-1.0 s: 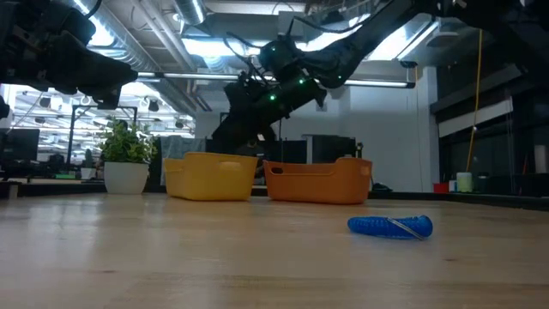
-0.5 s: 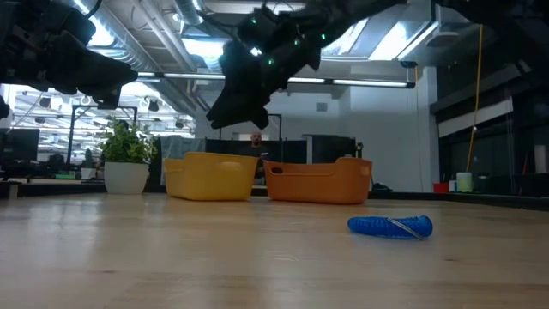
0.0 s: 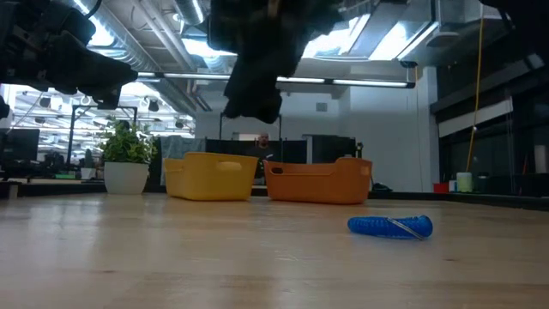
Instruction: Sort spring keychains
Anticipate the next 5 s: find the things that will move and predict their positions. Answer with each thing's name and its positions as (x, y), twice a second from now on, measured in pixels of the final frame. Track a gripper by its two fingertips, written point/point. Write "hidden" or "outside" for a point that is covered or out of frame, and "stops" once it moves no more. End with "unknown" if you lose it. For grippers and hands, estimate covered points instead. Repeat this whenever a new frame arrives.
blue spring keychain: (390, 227) (390, 227) (394, 221) (381, 223) (363, 221) (319, 197) (275, 173) (237, 147) (228, 113) (220, 86) (219, 87)
robot's right gripper: (230, 100)/(229, 116) (313, 116)/(302, 132) (415, 219)/(394, 223) (399, 240)/(382, 240) (360, 238)/(358, 238) (321, 225)/(320, 225) (279, 184)/(278, 183) (248, 158)/(248, 157) (225, 117)/(225, 117) (229, 91)/(229, 92) (237, 101)/(237, 101)

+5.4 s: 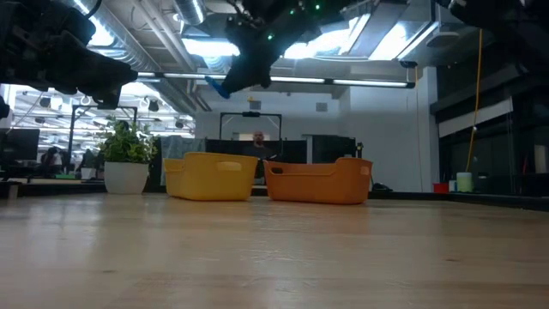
blue spring keychain: (218, 88) (216, 109) (214, 131) hidden hidden hidden hidden hidden hidden hidden hidden
robot's right gripper: (223, 93)/(223, 94) (220, 130)/(221, 130) (222, 130)/(224, 130) (225, 132)/(231, 133) (227, 110)/(232, 115) (243, 111)/(247, 118) (317, 164)/(308, 171) (436, 149)/(423, 160) (465, 95)/(445, 111) (475, 42)/(452, 61) (486, 36)/(462, 55)

